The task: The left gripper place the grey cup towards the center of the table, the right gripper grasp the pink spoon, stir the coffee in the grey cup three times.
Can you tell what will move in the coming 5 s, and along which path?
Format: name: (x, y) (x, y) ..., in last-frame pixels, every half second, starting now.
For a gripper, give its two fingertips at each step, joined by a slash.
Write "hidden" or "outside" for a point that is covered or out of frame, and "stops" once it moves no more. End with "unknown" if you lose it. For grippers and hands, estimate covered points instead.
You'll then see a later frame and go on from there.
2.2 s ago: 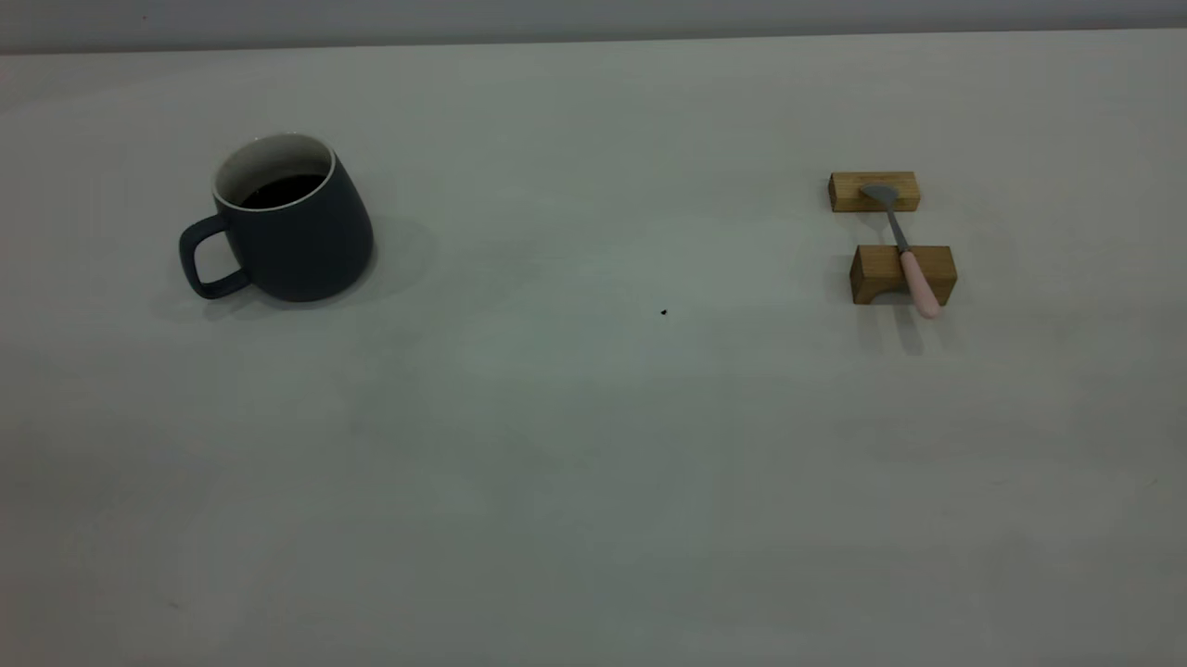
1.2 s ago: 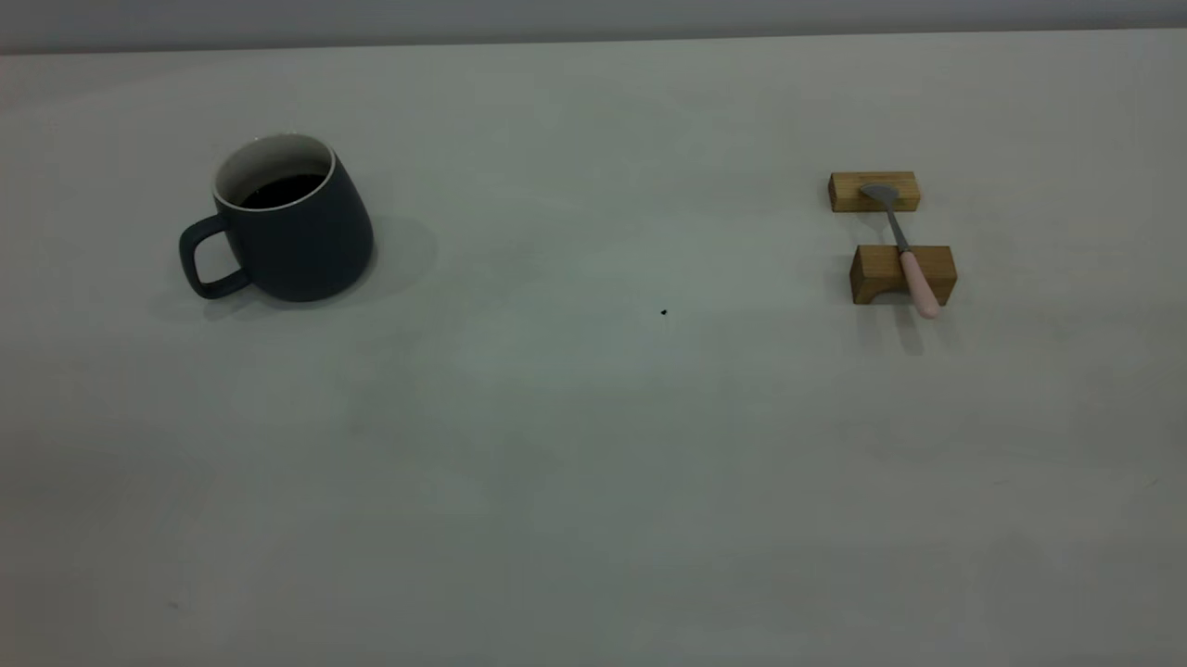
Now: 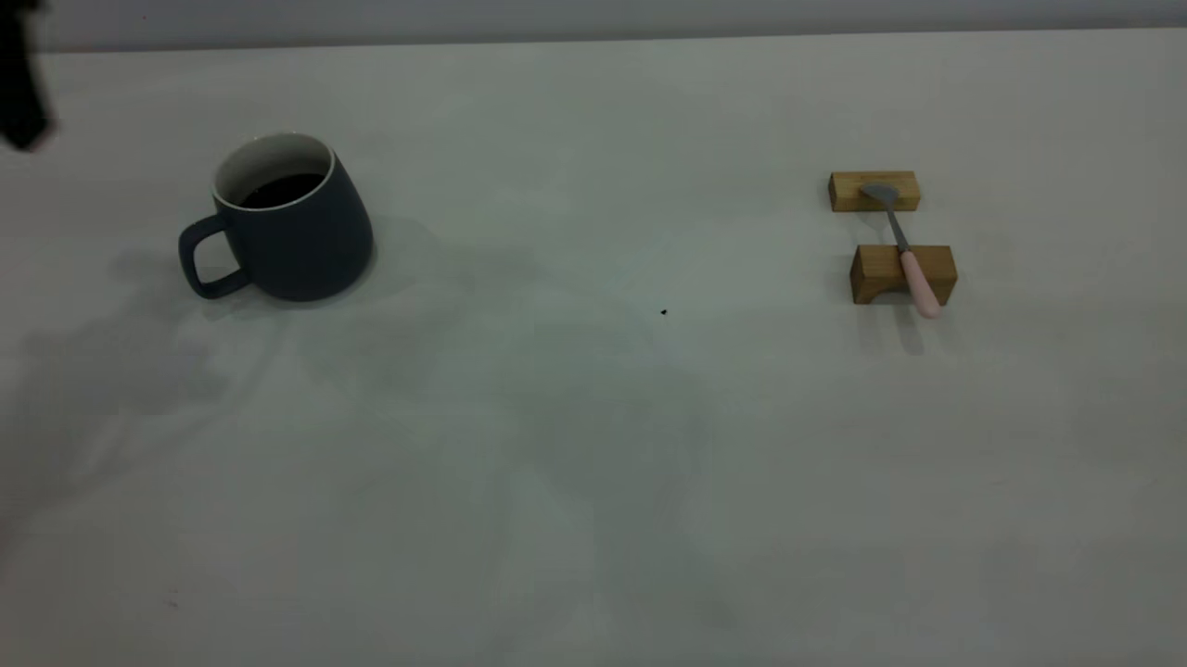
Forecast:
grey cup with coffee: (282, 219) (283, 216) (289, 204) (314, 191) (382, 187) (482, 191) (562, 195) (572, 195) (583, 196) stops
robot's left gripper: outside/(11, 125) (137, 185)/(191, 211) (180, 193)/(222, 231) (228, 168)/(248, 218) (315, 169)/(321, 226) (420, 176)/(429, 235) (509, 181)/(522, 243) (505, 194)/(519, 255) outside/(415, 21) outside outside

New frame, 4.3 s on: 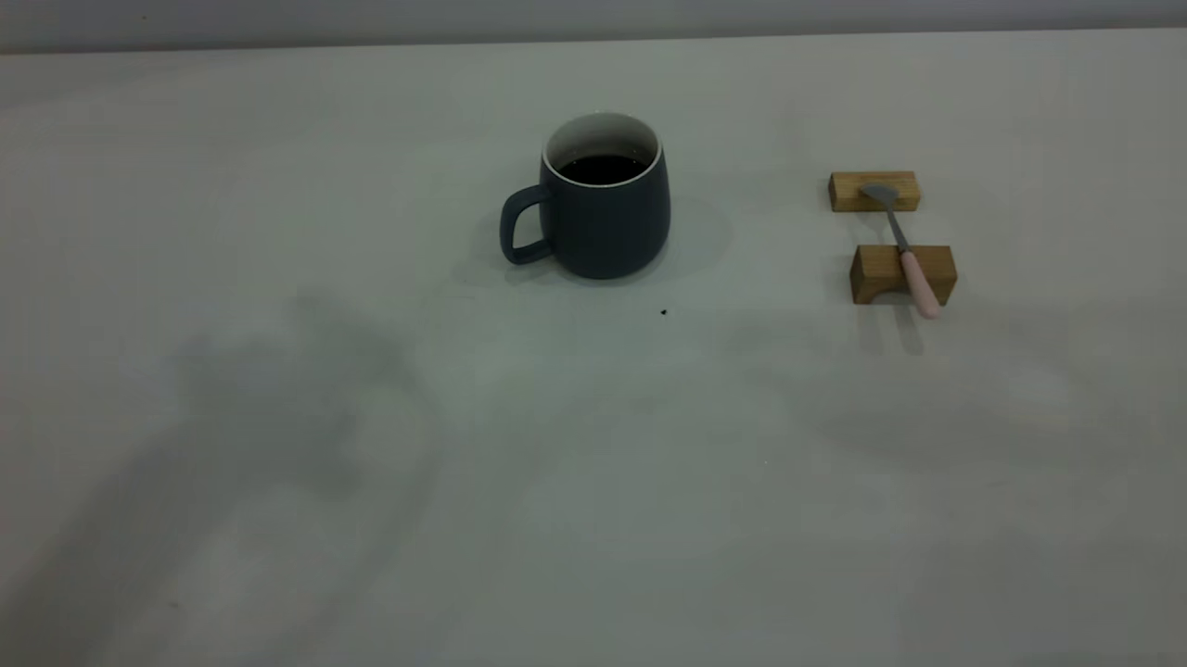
robot's right gripper: outside outside outside outside outside outside outside (1019, 169)/(1111, 181) (918, 243)/(1000, 243) (895, 275)/(972, 272) (890, 323)/(964, 321)

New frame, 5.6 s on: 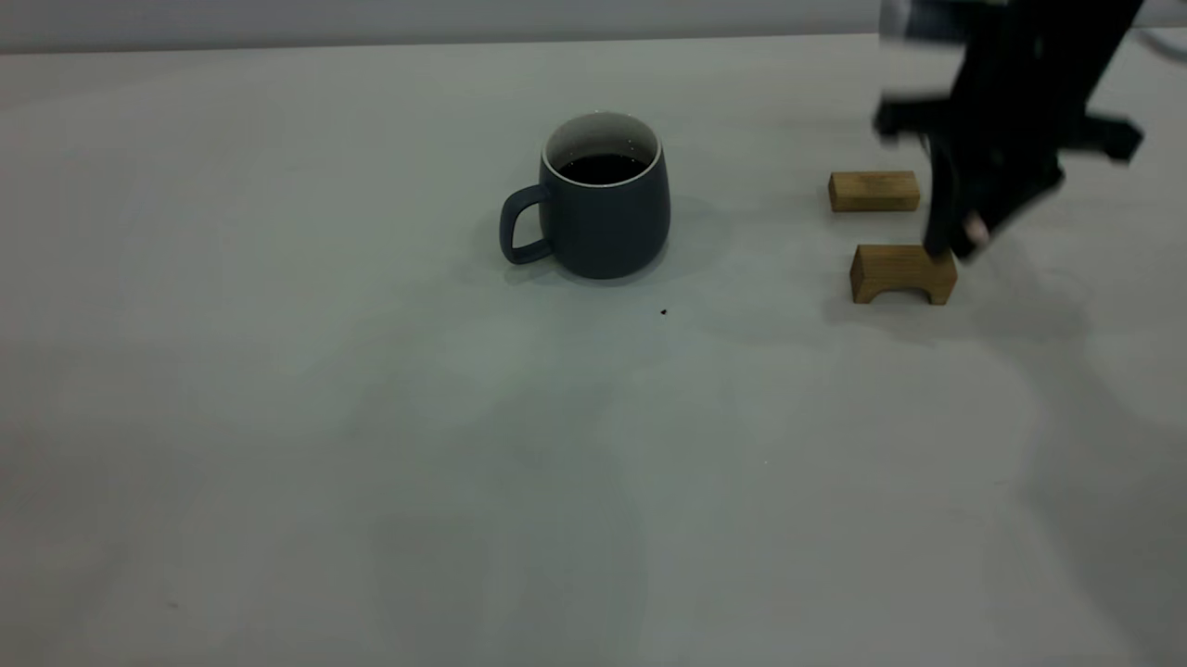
pink-handled spoon: (961, 178) (746, 76) (668, 36) (625, 11) (612, 46) (607, 96) (606, 97) (608, 97) (592, 122) (579, 120) (606, 119)
robot's right gripper: (940, 260)/(955, 260) (697, 94)/(708, 109) outside outside outside (545, 13)/(543, 22) (501, 63)/(499, 73) (568, 30)/(567, 40) (525, 78)/(524, 88) (541, 43)/(539, 54) (586, 79)/(585, 89)

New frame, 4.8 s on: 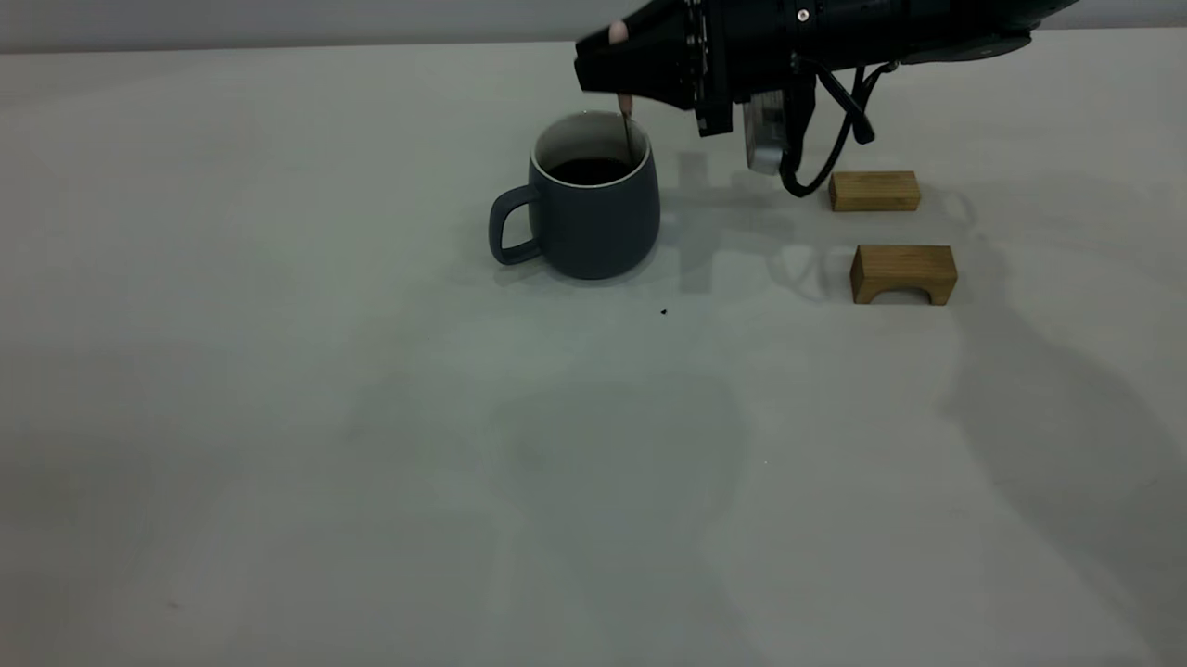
pink-handled spoon: (627, 119) (575, 119) (574, 124) (612, 133) (610, 148) (579, 153) (553, 156) stops
robot's right gripper: (587, 57)/(586, 68) (517, 76)/(516, 85) (560, 39)/(558, 50) (573, 79)/(572, 89) (576, 90)/(576, 110) outside/(604, 75) outside outside outside outside outside

